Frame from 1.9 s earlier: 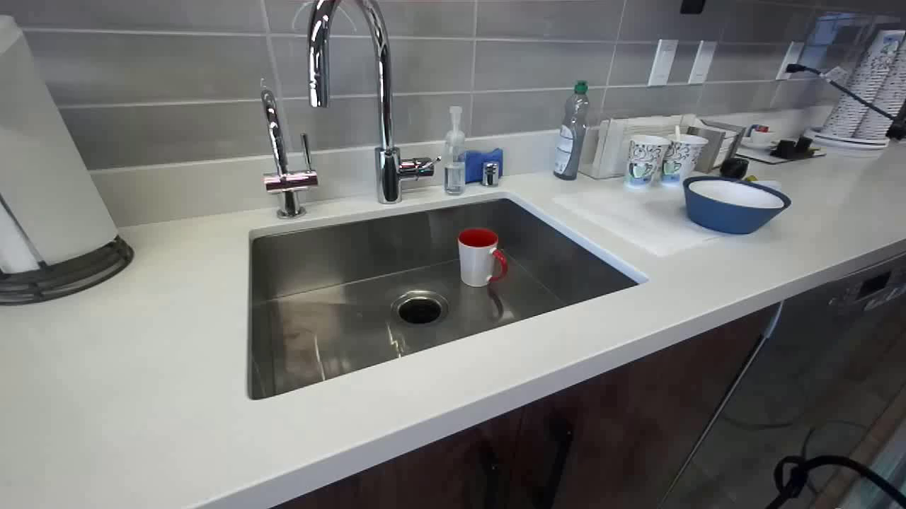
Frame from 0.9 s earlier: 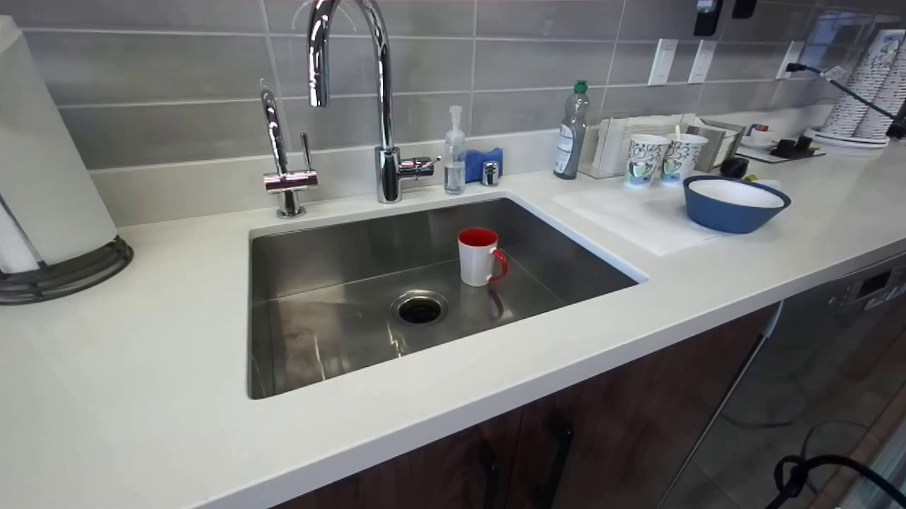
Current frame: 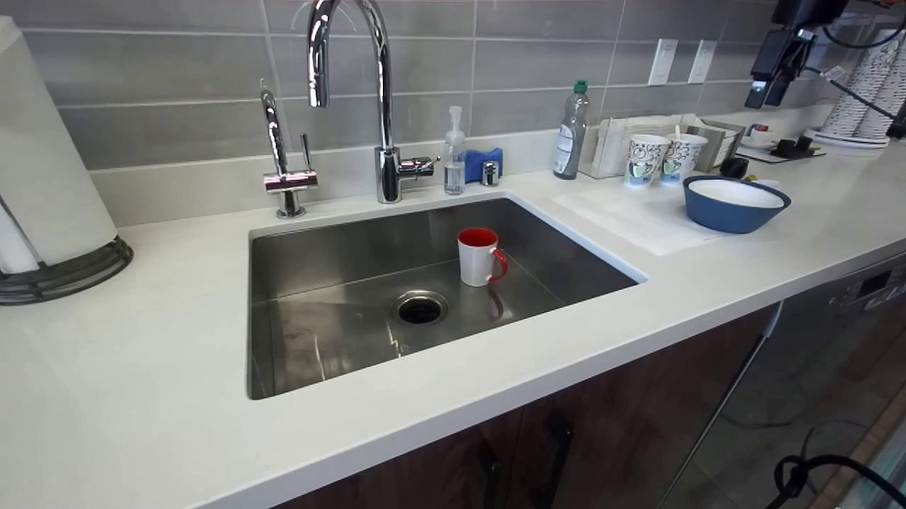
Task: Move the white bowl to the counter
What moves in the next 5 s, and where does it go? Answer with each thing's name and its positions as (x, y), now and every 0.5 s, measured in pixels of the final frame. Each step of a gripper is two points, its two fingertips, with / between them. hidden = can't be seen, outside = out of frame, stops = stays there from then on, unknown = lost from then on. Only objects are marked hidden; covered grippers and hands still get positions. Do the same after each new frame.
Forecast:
white bowl: (736, 201) (736, 201) (736, 201) (736, 201) (736, 201) (736, 201) (738, 198) (740, 192) (739, 186) (737, 181) (743, 177)
gripper: (773, 106)/(754, 109) (780, 128)/(761, 130) (775, 136)/(754, 140) (770, 160)/(744, 169) (768, 180)/(741, 192) (764, 190)/(737, 204) (769, 179)/(742, 196) (772, 167)/(744, 187) (764, 167)/(746, 181) (754, 170)/(749, 174) (756, 161)/(754, 163)

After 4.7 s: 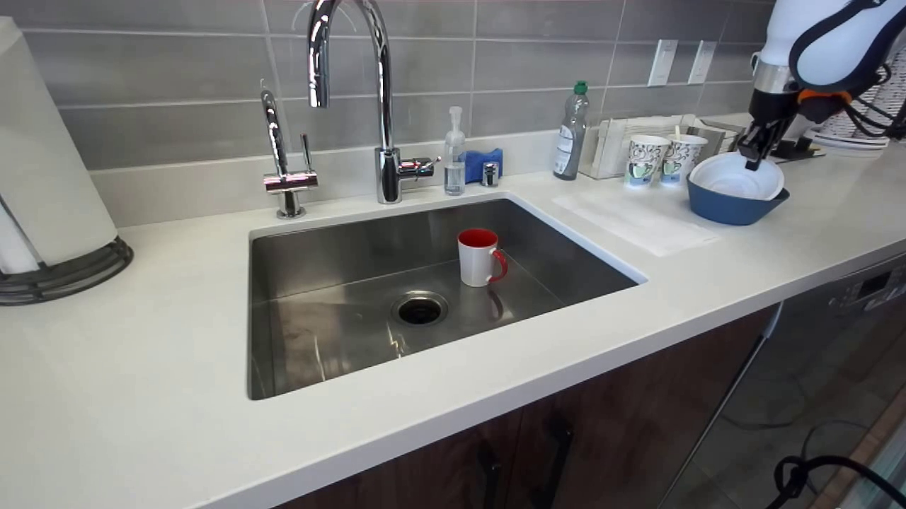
white bowl: (736, 180) (747, 175) (757, 171) (773, 151) (775, 129) (762, 137) (772, 144) (777, 152) (778, 160) (780, 168) (786, 175)
gripper: (755, 165)/(751, 168) (758, 163)/(757, 164) (775, 167)/(774, 167) (805, 142)/(803, 142) (811, 127)/(810, 126) (796, 138)/(794, 138) (808, 147)/(806, 146) (809, 159)/(808, 158) (808, 173)/(805, 171) (805, 164)/(789, 150) (789, 142)/(754, 123)

